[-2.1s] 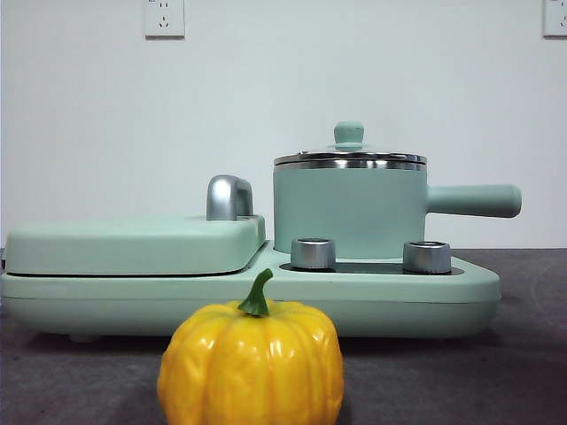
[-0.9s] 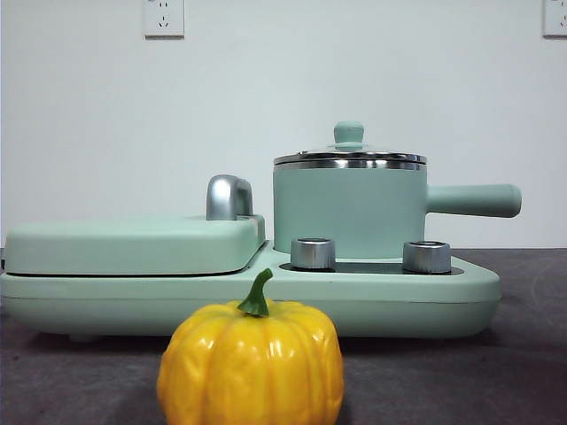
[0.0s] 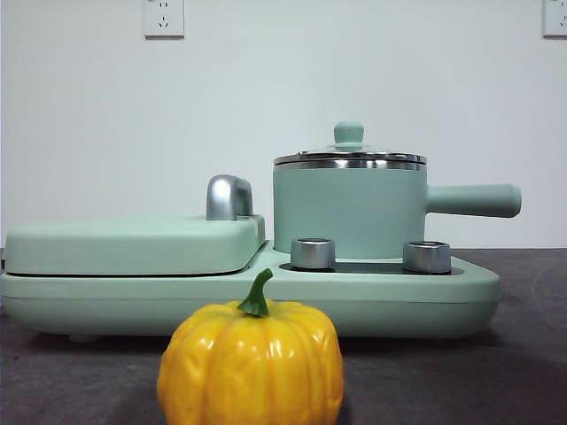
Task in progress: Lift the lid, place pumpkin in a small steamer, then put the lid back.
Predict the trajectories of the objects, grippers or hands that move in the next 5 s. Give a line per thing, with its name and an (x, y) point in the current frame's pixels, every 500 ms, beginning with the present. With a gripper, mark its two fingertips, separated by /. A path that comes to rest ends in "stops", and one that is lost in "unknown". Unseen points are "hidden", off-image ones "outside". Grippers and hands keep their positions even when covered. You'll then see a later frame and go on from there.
left gripper: outside outside outside (43, 92)/(47, 87) (103, 87)/(109, 81) (131, 80)/(149, 68) (155, 70)/(180, 56) (212, 64)/(237, 49) (268, 87)/(295, 75) (315, 121)/(343, 112) (335, 125)/(364, 116)
right gripper: outside outside outside (516, 64)/(520, 68) (458, 81)/(464, 87) (431, 89)/(443, 96) (420, 87)/(443, 95) (418, 84)/(442, 91) stops

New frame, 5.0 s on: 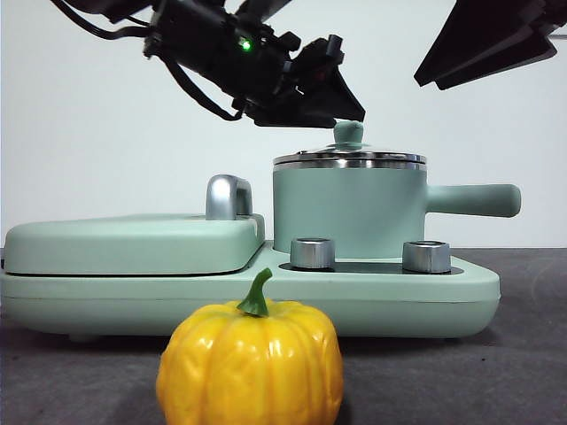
glass lid with green knob: (350, 151) (350, 151) (350, 151) (350, 146) (352, 127) (287, 72) (201, 69) (138, 69) (95, 60) stops
left gripper: (335, 125)/(364, 116) (341, 134)/(369, 127) (345, 140)/(369, 134) (356, 133)/(367, 128) (357, 109)/(369, 103) (295, 52)/(305, 46) (214, 49)/(223, 42) (156, 49)/(165, 42) (116, 40)/(126, 34) (112, 36)/(121, 30) (112, 36)/(121, 30)
right gripper: (416, 81)/(440, 88) (416, 81)/(440, 88) (416, 81)/(440, 88) (416, 81)/(440, 88) (416, 81)/(440, 88) (416, 81)/(440, 88) (414, 82)/(437, 89) (393, 87)/(415, 97) (347, 96)/(370, 113) (295, 216)/(331, 206) (250, 325)/(298, 298)

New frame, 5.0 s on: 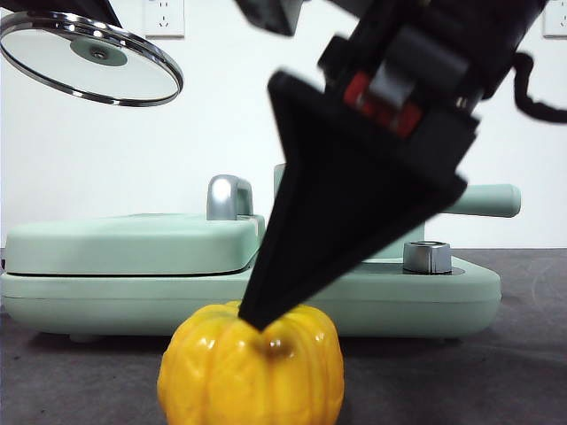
yellow pumpkin: (251, 365) (253, 368) (311, 256) (364, 78) (385, 37) (370, 74) (348, 139) (335, 175) (336, 205) (335, 211) hidden
right gripper: (250, 323)/(297, 297) (253, 377)/(318, 336) (300, 233)/(374, 215) (334, 31)/(435, 65) (359, 0)/(442, 25) (348, 54)/(411, 60) (327, 129)/(380, 125) (316, 169)/(364, 163) (315, 201)/(364, 196) (311, 204)/(361, 201) (302, 199)/(358, 200)

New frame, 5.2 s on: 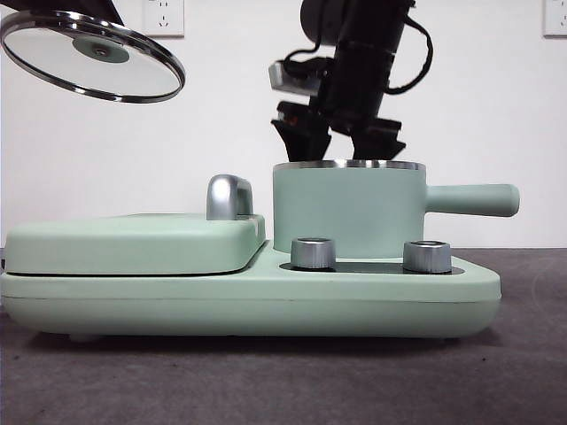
glass lid with green knob: (93, 54) (93, 54) (94, 53) (95, 52) (124, 47) (168, 44) (246, 61) (303, 87) (331, 116) (344, 131) (349, 137)
left gripper: (113, 34)/(124, 27) (114, 33)/(124, 26) (114, 33)/(125, 26) (115, 32)/(126, 25) (142, 25)/(152, 18) (183, 20)/(193, 13) (257, 37)/(267, 30) (311, 65)/(321, 58) (337, 97)/(348, 91) (350, 114)/(360, 109) (355, 121)/(365, 116)
right gripper: (299, 197)/(356, 200) (313, 109)/(363, 115) (349, 45)/(397, 58) (412, 45)/(464, 60) outside outside outside outside outside outside outside

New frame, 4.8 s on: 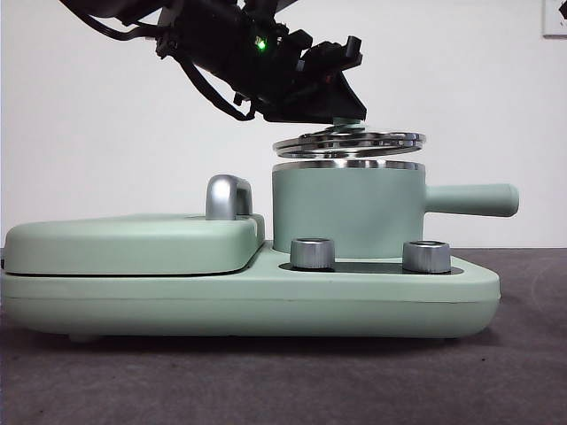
glass lid with green knob: (349, 136) (348, 138) (349, 144) (350, 149) stops
left gripper: (355, 120)/(366, 115) (354, 122)/(365, 117) (355, 129)/(366, 125) (356, 136)/(368, 131) (357, 139)/(369, 135) (332, 131)/(362, 123) (273, 75)/(307, 55) (189, 63)/(224, 37) (72, 77)/(109, 52) (55, 66)/(61, 57) (31, 58)/(36, 50)
right gripper: outside outside outside outside outside outside outside (447, 22)/(498, 47) (429, 30)/(477, 53) (446, 36)/(459, 43) (446, 34)/(456, 39)

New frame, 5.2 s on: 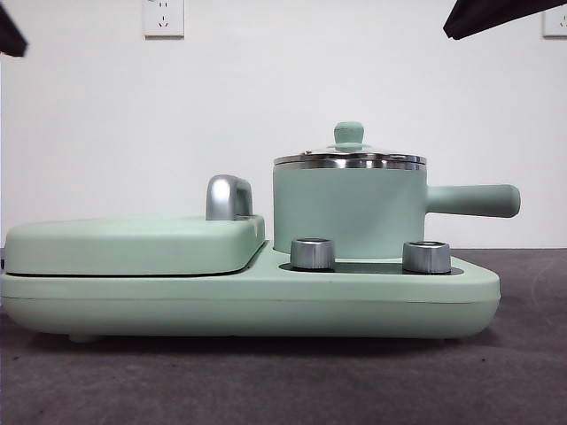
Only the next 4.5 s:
right gripper: (446, 33)/(455, 38) (446, 33)/(455, 38) (446, 33)/(455, 38) (446, 33)/(455, 38) (446, 33)/(455, 38) (529, 42)/(537, 49) outside outside outside outside

